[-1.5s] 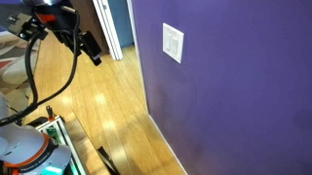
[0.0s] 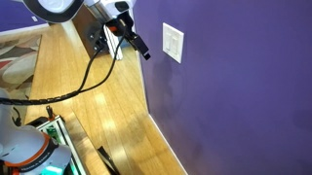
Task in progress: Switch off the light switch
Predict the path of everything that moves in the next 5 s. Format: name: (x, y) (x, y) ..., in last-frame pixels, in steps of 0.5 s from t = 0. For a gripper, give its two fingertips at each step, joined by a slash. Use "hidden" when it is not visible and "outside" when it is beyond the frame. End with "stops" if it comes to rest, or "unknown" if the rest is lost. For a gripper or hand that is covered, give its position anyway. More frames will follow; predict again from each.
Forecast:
gripper: (149, 58)/(138, 50) (156, 54)/(149, 50) (157, 52)/(156, 52) (161, 52)/(161, 52) (165, 49)/(165, 49) (166, 50)/(166, 50) (166, 50)/(166, 50) (158, 54)/(158, 54) (155, 57)/(154, 57) (159, 54)/(159, 54) (165, 48)/(165, 48)

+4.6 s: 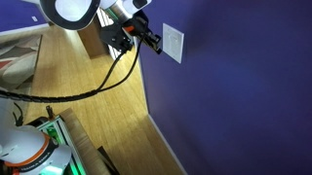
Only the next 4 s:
gripper: (160, 53)/(160, 53) (166, 47)/(166, 47) (171, 45)/(171, 45) (173, 45)/(173, 45) (174, 44)/(174, 44) (170, 44)/(170, 44) (158, 45)/(152, 42) (143, 41)/(129, 33) (127, 39)/(115, 29)

